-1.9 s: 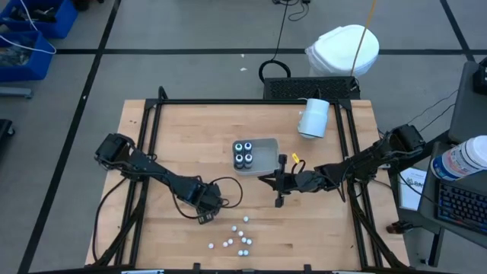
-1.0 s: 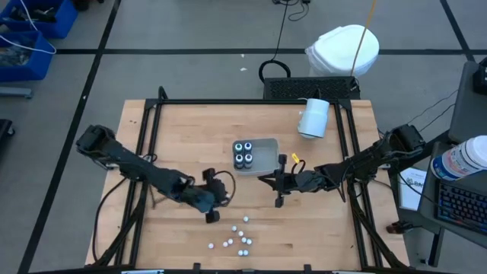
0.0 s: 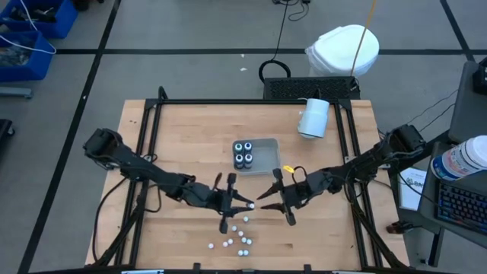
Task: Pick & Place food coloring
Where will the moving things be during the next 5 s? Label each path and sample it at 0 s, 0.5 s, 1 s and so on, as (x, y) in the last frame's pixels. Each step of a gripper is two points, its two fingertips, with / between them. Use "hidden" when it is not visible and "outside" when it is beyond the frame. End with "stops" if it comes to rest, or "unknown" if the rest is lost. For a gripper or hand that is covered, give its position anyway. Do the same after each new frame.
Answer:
small white-capped food coloring bottle: (251, 205) (253, 207) (254, 208) (257, 204) (261, 199) (263, 198) (261, 194) (259, 190) hidden hidden hidden
robot's left gripper: (255, 205)/(254, 209) (258, 203)/(257, 208) (258, 208)/(257, 213) (262, 199)/(261, 203) (267, 197)/(266, 201) (266, 196)/(266, 201) (263, 193)/(262, 201) (249, 189)/(246, 202) (257, 193)/(252, 204) (263, 181)/(260, 194) (259, 184)/(257, 196)
robot's right gripper: (259, 206)/(257, 198) (260, 209)/(257, 200) (259, 208)/(257, 199) (259, 206)/(256, 196) (256, 204)/(254, 195) (255, 201)/(254, 195) (254, 194)/(253, 191) (252, 190)/(252, 187) (254, 198)/(253, 195) (255, 198)/(254, 195) (254, 194)/(253, 190)

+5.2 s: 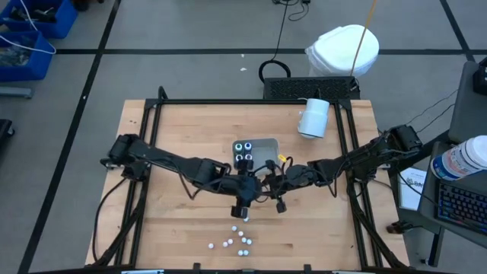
robot's left gripper: (259, 184)/(258, 196) (260, 183)/(258, 195) (260, 186)/(259, 189) (259, 186)/(259, 189) (259, 185)/(258, 188) (258, 183)/(258, 185) (256, 180)/(256, 183) (267, 154)/(266, 157) (267, 148)/(267, 150) (265, 153)/(265, 155) (265, 153)/(265, 156)
robot's right gripper: (253, 193)/(253, 189) (253, 191)/(253, 187) (253, 191)/(253, 187) (253, 190)/(253, 187) (254, 188)/(253, 181) (266, 183)/(267, 172) (278, 186)/(279, 181) (289, 201)/(289, 201) stops

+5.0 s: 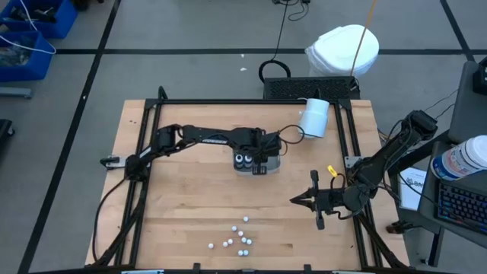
robot's left gripper: (265, 153)/(265, 156) (264, 150)/(264, 153) (267, 143)/(267, 153) (232, 140)/(232, 150) (208, 180)/(208, 180) (188, 167)/(188, 167) (194, 163)/(194, 164) stops
robot's right gripper: (290, 201)/(290, 201) (290, 201)/(290, 201) (290, 201)/(290, 201) (290, 201)/(290, 201) (290, 200)/(290, 200) (288, 194)/(288, 194) (285, 200)/(285, 200) (255, 212)/(255, 212) (241, 221)/(240, 221) (246, 227)/(240, 218) (246, 226)/(240, 217)

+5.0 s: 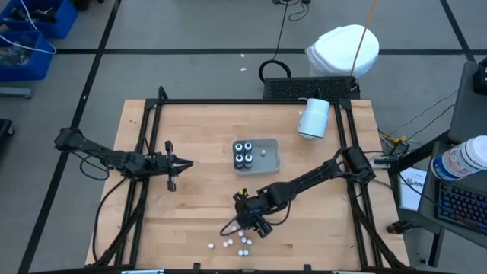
robot's right gripper: (246, 226)/(240, 217) (246, 224)/(241, 215) (246, 224)/(244, 220) (248, 221)/(246, 219) (255, 173)/(255, 170) (264, 160)/(264, 157) (265, 155)/(266, 153) (265, 157)/(265, 155) (263, 154)/(265, 148) (259, 177)/(258, 172) (258, 217)/(258, 216)

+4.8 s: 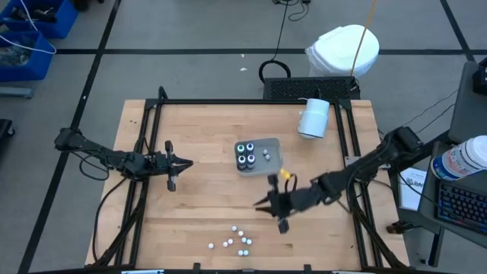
robot's left gripper: (194, 162)/(194, 164) (194, 163)/(195, 165) (194, 165)/(194, 167) (200, 192)/(200, 192) (209, 227)/(209, 228) (213, 244)/(212, 257) (215, 242)/(214, 256) (211, 240)/(210, 252) (211, 240)/(210, 251) (214, 237)/(213, 248) (216, 243)/(214, 254)
robot's right gripper: (254, 208)/(253, 205) (272, 193)/(272, 193) (294, 176)/(294, 176) (296, 175)/(296, 175) stops

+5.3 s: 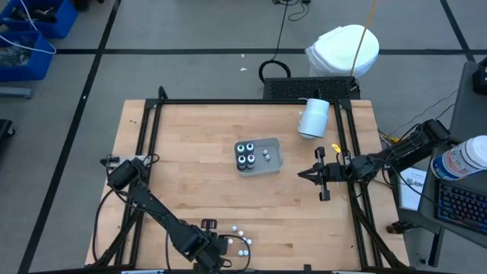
robot's left gripper: (215, 244)/(214, 253) (215, 243)/(213, 251) (214, 242)/(212, 253) (213, 243)/(211, 252) (212, 244)/(210, 253) (213, 244)/(212, 253) (212, 245)/(212, 249) (215, 237)/(214, 242) (252, 182)/(251, 186) (266, 150)/(265, 154) (271, 149)/(270, 153)

